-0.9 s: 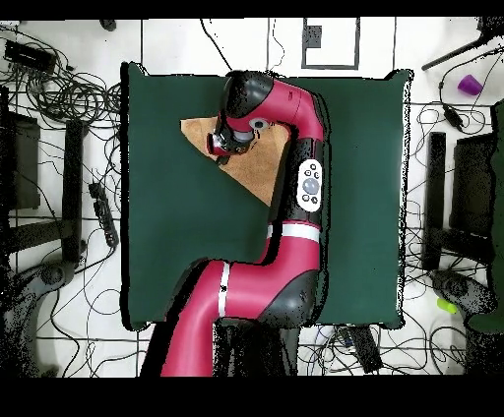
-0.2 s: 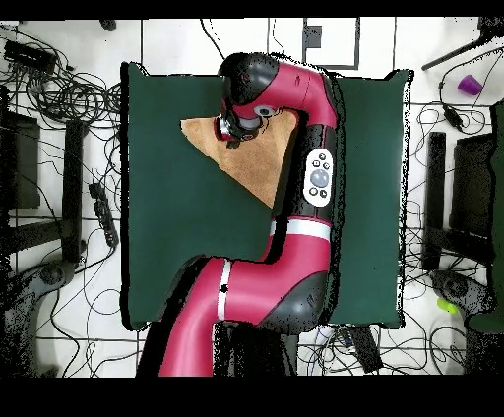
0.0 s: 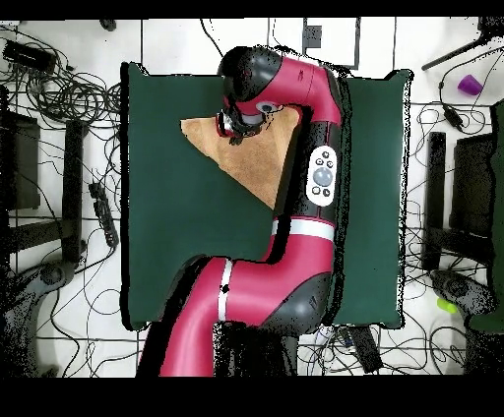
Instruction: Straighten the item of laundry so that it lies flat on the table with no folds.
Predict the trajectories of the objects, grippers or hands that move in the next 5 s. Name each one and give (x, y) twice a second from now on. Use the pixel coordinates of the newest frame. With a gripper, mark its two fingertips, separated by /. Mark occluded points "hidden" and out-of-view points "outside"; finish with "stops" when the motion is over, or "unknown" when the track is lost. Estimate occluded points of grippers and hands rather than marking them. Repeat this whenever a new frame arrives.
tan folded towel: (256, 149) (256, 149) (256, 149) (256, 149) (256, 149) (256, 149) (258, 148) (263, 146) (271, 142) (280, 137) (296, 131)
gripper: (236, 141)/(236, 141) (260, 135)/(260, 135) (259, 134)/(259, 134) (249, 117)/(249, 117) (250, 116)/(250, 116) (252, 116)/(252, 116) (255, 115)/(255, 115) (264, 114)/(264, 114) (282, 114)/(282, 114) (297, 104)/(297, 104) (321, 95)/(321, 95)

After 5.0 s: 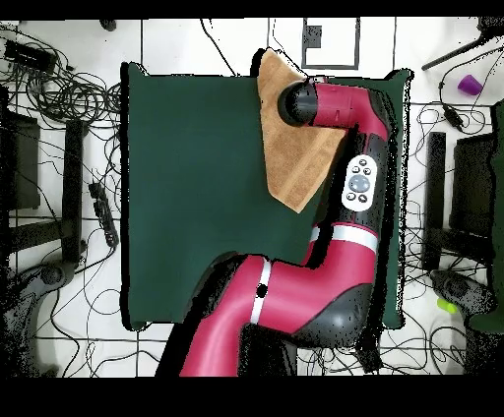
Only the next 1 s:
gripper: (321, 95)/(321, 95) (328, 108)/(328, 108) (325, 141)/(325, 141)

